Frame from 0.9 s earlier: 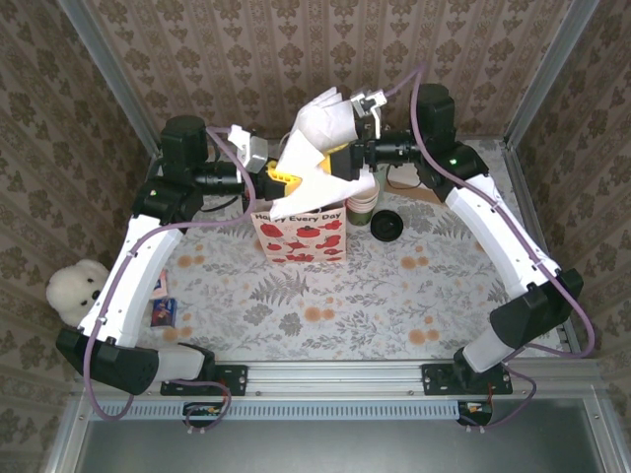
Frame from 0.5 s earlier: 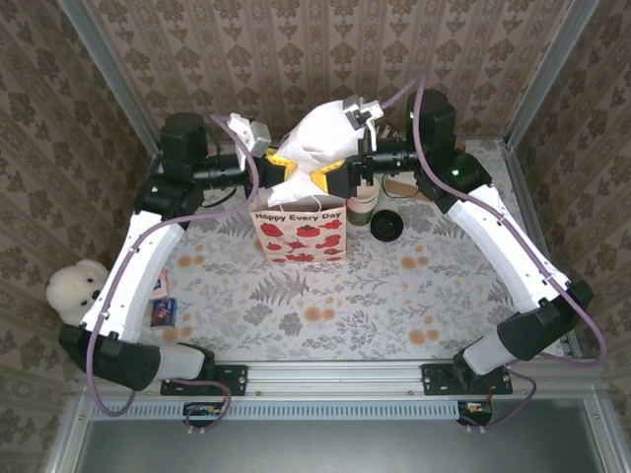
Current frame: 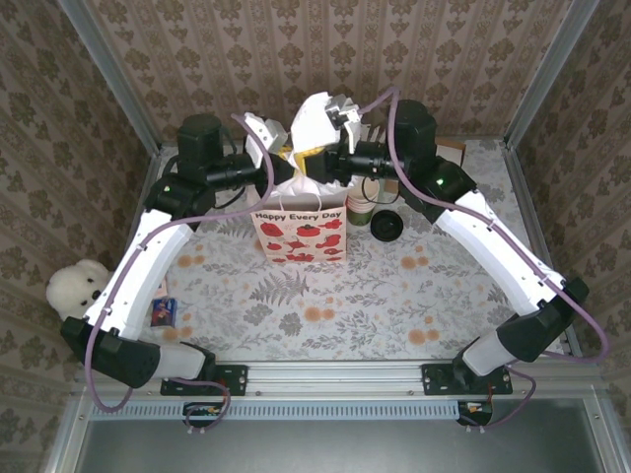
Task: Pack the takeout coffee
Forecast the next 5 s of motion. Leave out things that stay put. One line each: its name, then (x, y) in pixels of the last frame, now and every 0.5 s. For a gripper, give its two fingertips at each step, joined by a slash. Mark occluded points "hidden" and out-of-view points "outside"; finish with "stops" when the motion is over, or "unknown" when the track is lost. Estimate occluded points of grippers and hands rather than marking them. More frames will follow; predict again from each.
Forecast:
white paper napkin: (313, 147) (311, 140) (323, 127) (325, 142) (300, 172) (289, 189) (281, 194) stops
robot's left gripper: (301, 159)/(301, 160) (251, 163)/(277, 184) (185, 188)/(223, 181) (195, 199)/(230, 187) (192, 212)/(223, 194) (200, 215)/(229, 194) (202, 217)/(231, 196) (203, 217)/(232, 196) (206, 217)/(234, 197) (207, 219)/(235, 198) (210, 229)/(237, 208)
robot's right gripper: (295, 158)/(302, 148) (296, 139)/(297, 138) (304, 121)/(305, 120) (315, 142)/(316, 141) (280, 185)/(281, 184) (277, 203)/(277, 201) (275, 215)/(277, 210) (277, 211)/(282, 196) (282, 201)/(282, 201) (291, 219)/(292, 217) (294, 213)/(304, 193)

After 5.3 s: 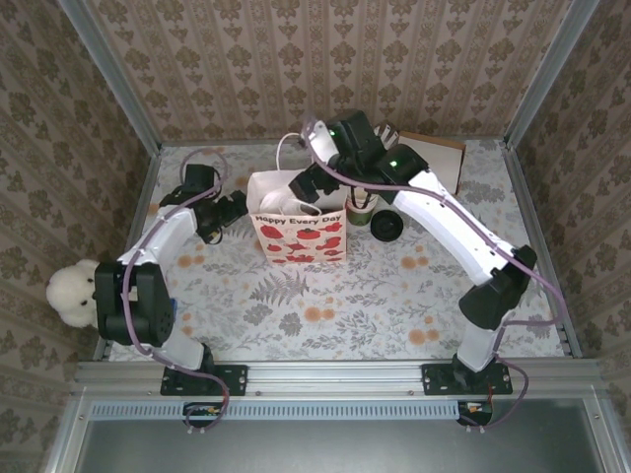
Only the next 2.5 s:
white paper napkin: (283, 201) (288, 197) (298, 198) (304, 199) stops
red-patterned paper bag: (300, 215) (300, 215) (308, 215) (314, 216) stops
robot's left gripper: (218, 230)/(245, 210) (224, 228)/(250, 208) (238, 226)/(267, 209) (201, 226)/(229, 205) (166, 238)/(200, 225) (198, 230)/(230, 231)
robot's right gripper: (296, 184)/(326, 158) (352, 168)/(386, 168) (337, 185)/(369, 192) (427, 183)/(464, 197) (458, 231)/(492, 244) (443, 217)/(478, 222)

